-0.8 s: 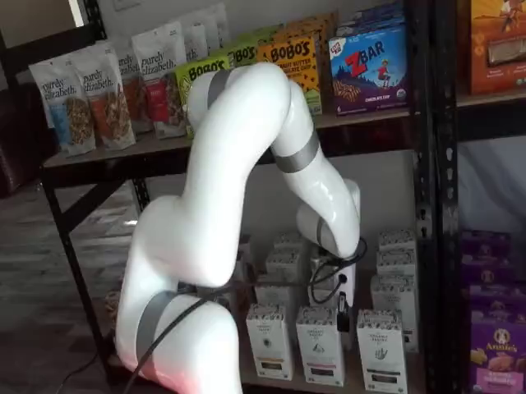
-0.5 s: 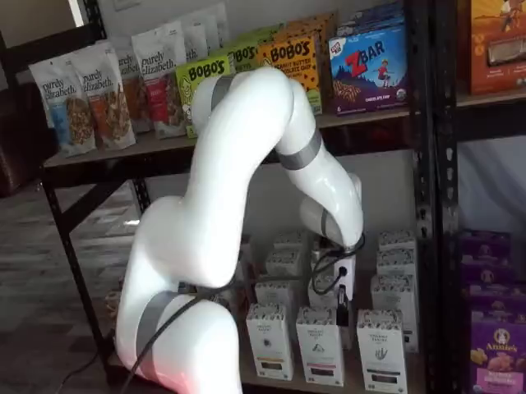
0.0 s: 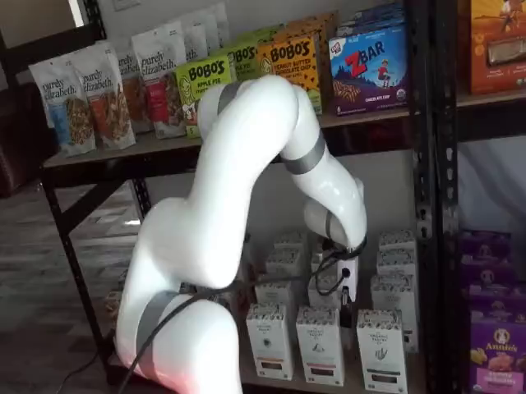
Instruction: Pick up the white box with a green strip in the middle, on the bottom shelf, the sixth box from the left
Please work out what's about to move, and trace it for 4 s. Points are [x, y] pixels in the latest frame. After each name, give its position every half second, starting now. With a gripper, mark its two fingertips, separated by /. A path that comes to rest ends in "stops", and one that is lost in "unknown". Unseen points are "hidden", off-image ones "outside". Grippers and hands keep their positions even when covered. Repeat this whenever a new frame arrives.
white box with green strip: [382, 352] [382, 352] [382, 352] [382, 352] [382, 352] [382, 354] [380, 360] [368, 366] [362, 370]
gripper: [346, 323]/[348, 296] [356, 327]/[358, 301] [362, 332]/[363, 306] [365, 338]/[366, 312] [367, 340]/[368, 317] [367, 340]/[368, 321] [365, 344]/[366, 327] [355, 361]/[356, 342] [339, 355]/[340, 334]

